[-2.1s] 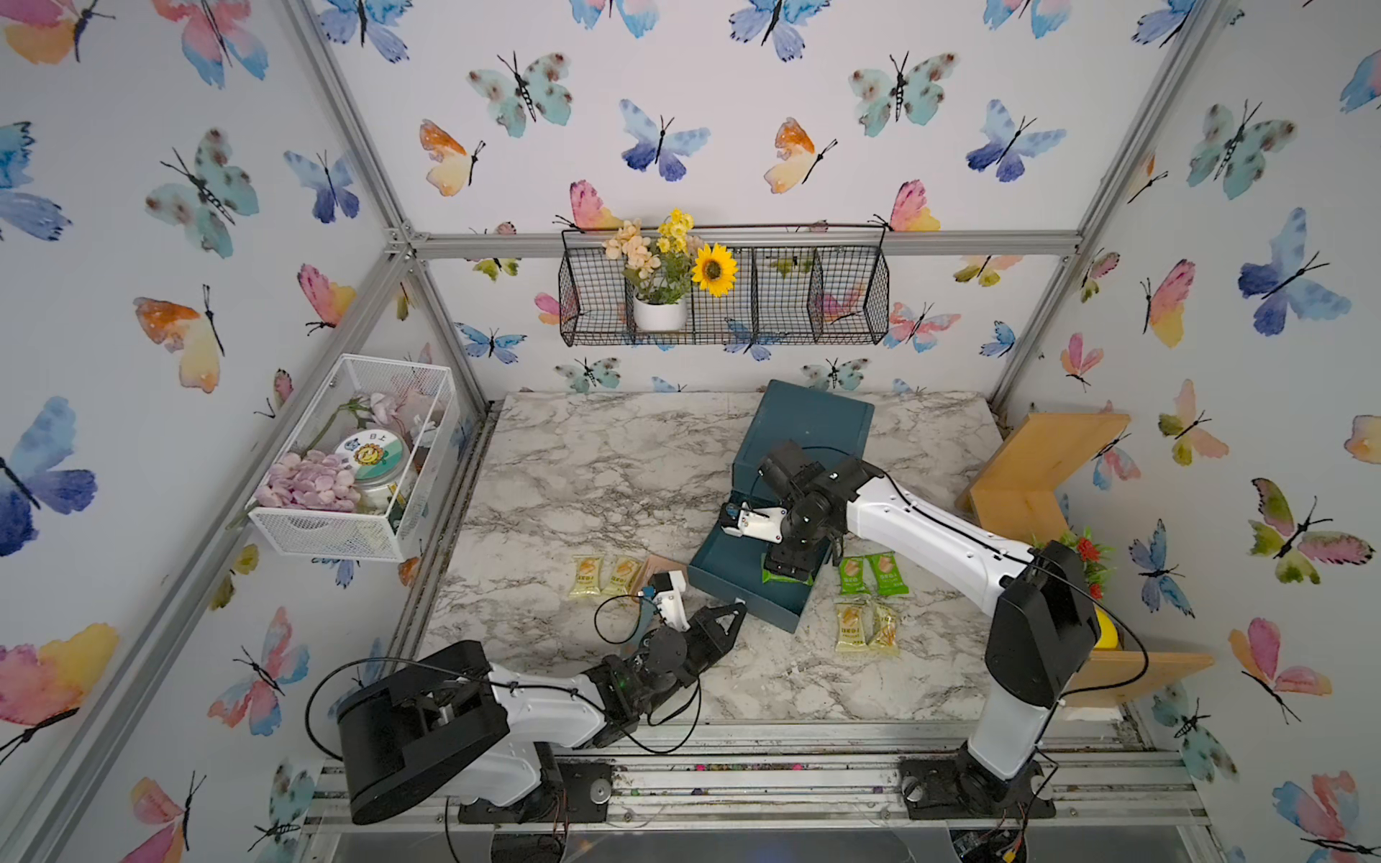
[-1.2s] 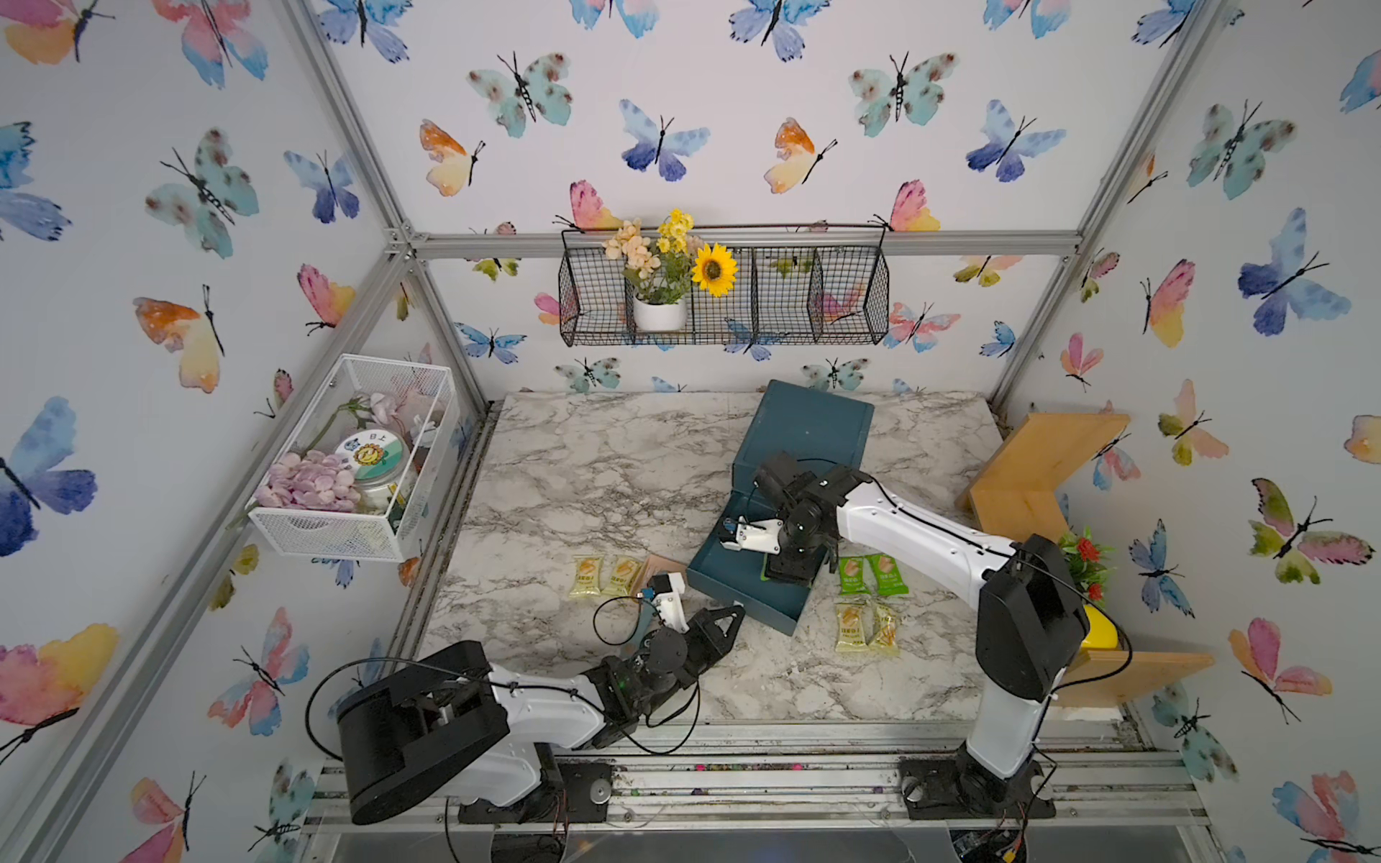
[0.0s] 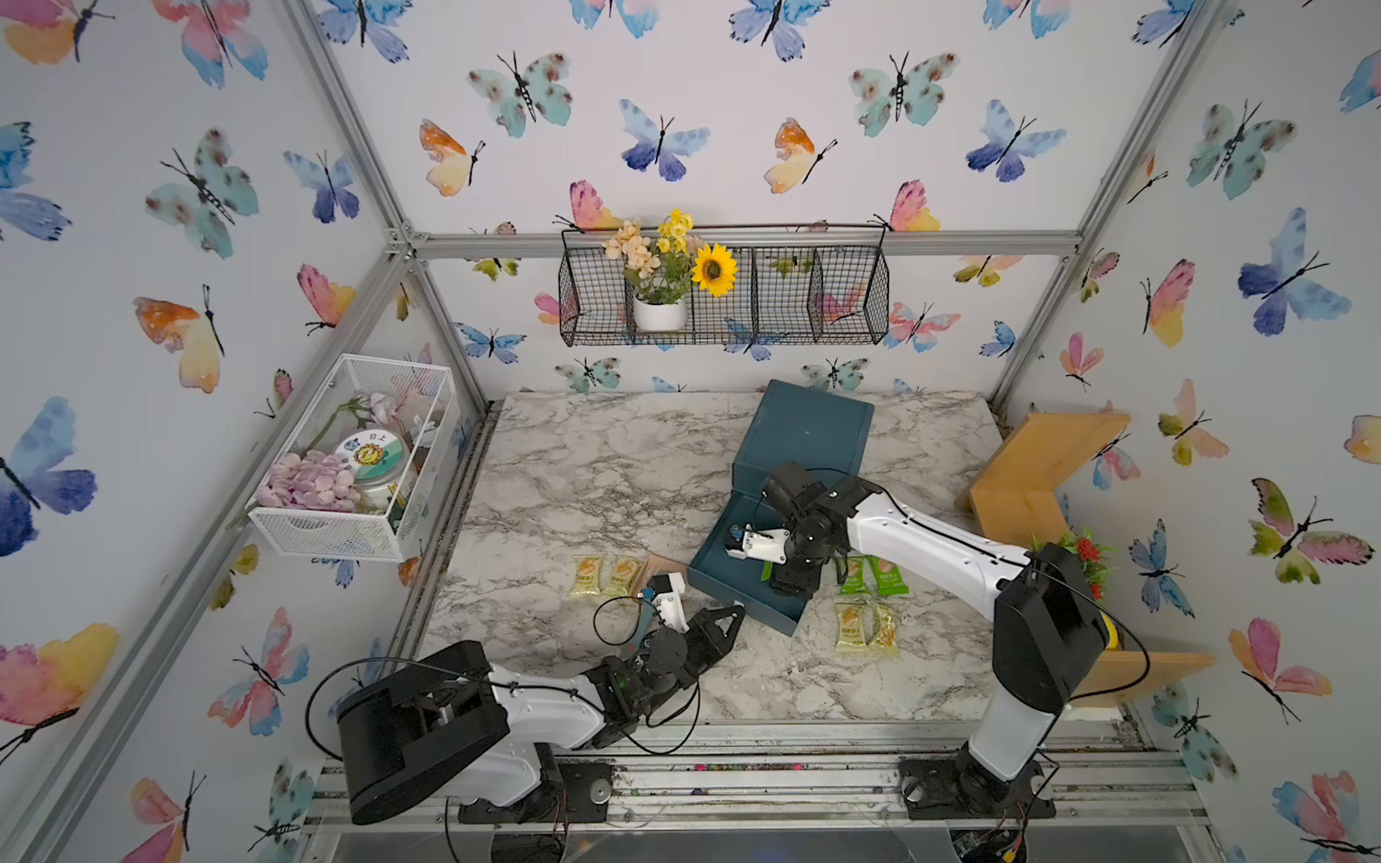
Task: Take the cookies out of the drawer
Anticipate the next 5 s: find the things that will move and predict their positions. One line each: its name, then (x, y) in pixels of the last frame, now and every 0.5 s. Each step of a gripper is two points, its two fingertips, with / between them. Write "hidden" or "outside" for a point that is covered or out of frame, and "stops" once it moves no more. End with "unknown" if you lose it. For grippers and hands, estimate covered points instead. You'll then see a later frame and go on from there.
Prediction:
green cookie packet: (785, 570) (785, 570) (781, 565) hidden hidden (898, 563) (906, 570) (914, 577) (915, 578) hidden hidden
robot's right gripper: (779, 593)/(784, 558) (779, 588)/(783, 562) (774, 573)/(778, 549) (779, 544)/(792, 525) (847, 527)/(870, 521) (889, 554)/(912, 557) (902, 552)/(924, 558) (900, 566)/(931, 574) (909, 496)/(942, 504) (765, 552)/(792, 537) (762, 561)/(791, 545)

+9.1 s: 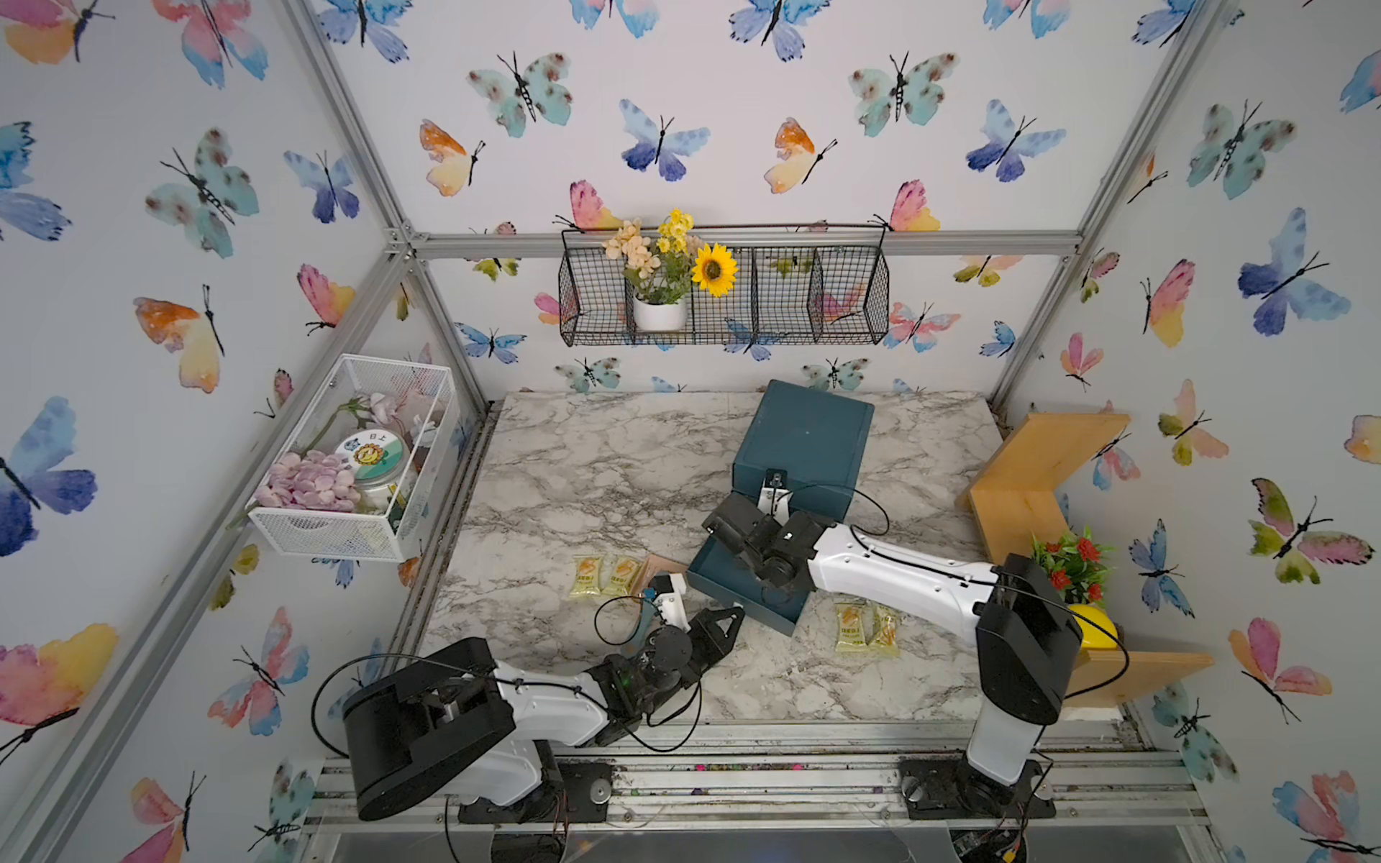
green cookie packet: hidden hidden hidden hidden hidden hidden hidden hidden (930, 585) (917, 628) (917, 636)
teal drawer with white tab: (762, 559) (771, 543) (780, 527) (790, 511) (794, 494) stops
robot's left gripper: (741, 613)/(741, 613) (741, 613)/(742, 612) (759, 592)/(759, 592) (776, 563)/(777, 562) (782, 540)/(787, 535) (772, 547)/(784, 537) (790, 532)/(795, 529) (793, 532)/(801, 526) (771, 553)/(781, 546) (760, 564)/(770, 557) (755, 567)/(766, 556)
robot's right gripper: (753, 537)/(777, 539) (770, 544)/(794, 542) (835, 548)/(862, 549) (901, 549)/(927, 556) (902, 547)/(926, 555) (895, 558)/(918, 565) (915, 560)/(938, 569) (930, 572)/(952, 582) (932, 571)/(955, 581) (908, 621)/(931, 631) (910, 603)/(942, 619)

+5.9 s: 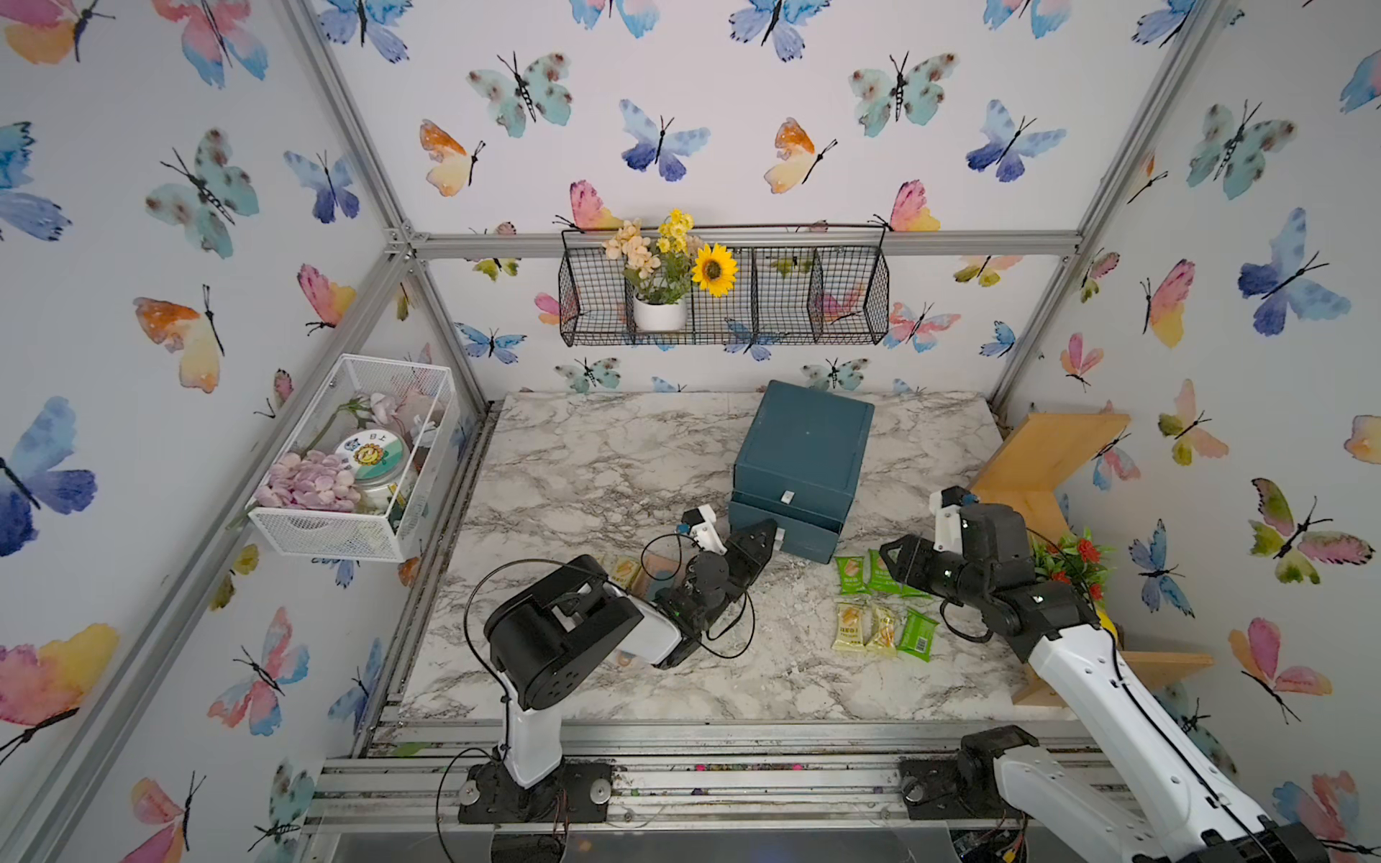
teal drawer with white tab: (794, 503) (794, 503) (794, 503) (794, 503) (794, 503) (792, 511) (785, 530) (775, 559) (772, 565) stops
robot's left gripper: (770, 530)/(774, 522) (778, 517)/(782, 511) (762, 556)/(768, 545) (776, 554)/(781, 542) (779, 544)/(783, 533) (778, 543)/(778, 541) (772, 571)/(773, 570) (759, 602)/(760, 601) (751, 614)/(752, 613) stops
robot's right gripper: (881, 550)/(901, 557) (878, 548)/(898, 555) (871, 544)/(890, 550) (870, 544)/(889, 550) (870, 544)/(889, 549) (870, 544)/(886, 549) (816, 557)/(833, 555) (782, 561)/(803, 551) (762, 577)/(785, 561) (771, 579)/(789, 551) (788, 582)/(789, 545)

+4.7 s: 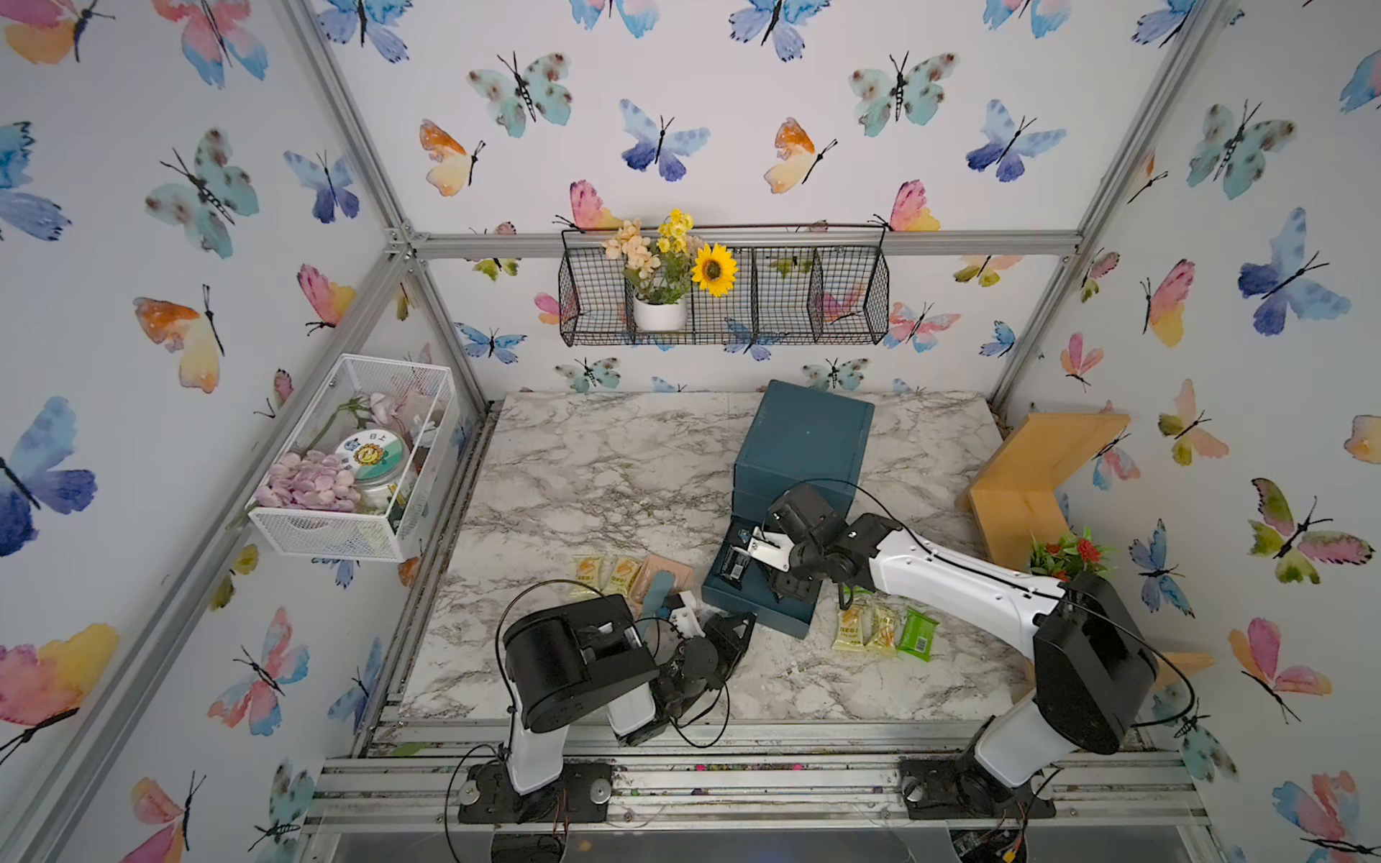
black cookie packet: hidden hidden hidden hidden hidden hidden (792, 548) (846, 545) (900, 543) (917, 535) (915, 533)
robot's right gripper: (775, 583)/(786, 548) (793, 587)/(790, 552) (792, 595)/(788, 562) (789, 591)/(786, 566) (789, 581)/(788, 570) (790, 578)/(790, 568) (795, 561)/(801, 555) (849, 553)/(858, 552) (911, 546)/(920, 547) (913, 527)/(921, 528) (910, 506)/(937, 509)

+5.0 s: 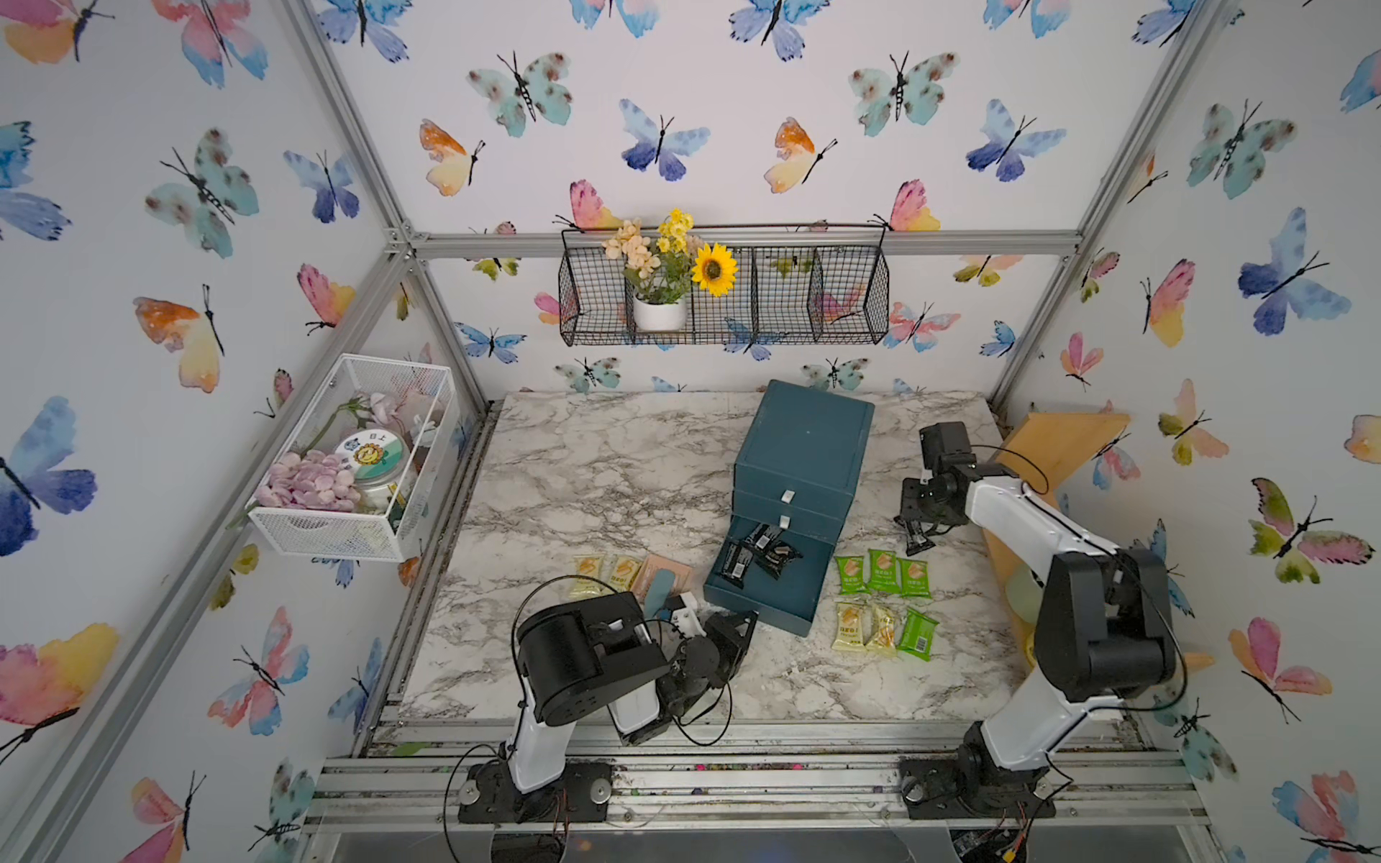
robot's right gripper: (910, 506)/(937, 509) (844, 476)/(868, 460) (774, 573)/(777, 541) (771, 587)/(765, 558) (779, 583)/(774, 555) (776, 584)/(772, 558) (770, 568)/(770, 561) (771, 558)/(771, 554) (790, 561)/(792, 557) (847, 533)/(850, 532) (897, 522)/(899, 522)

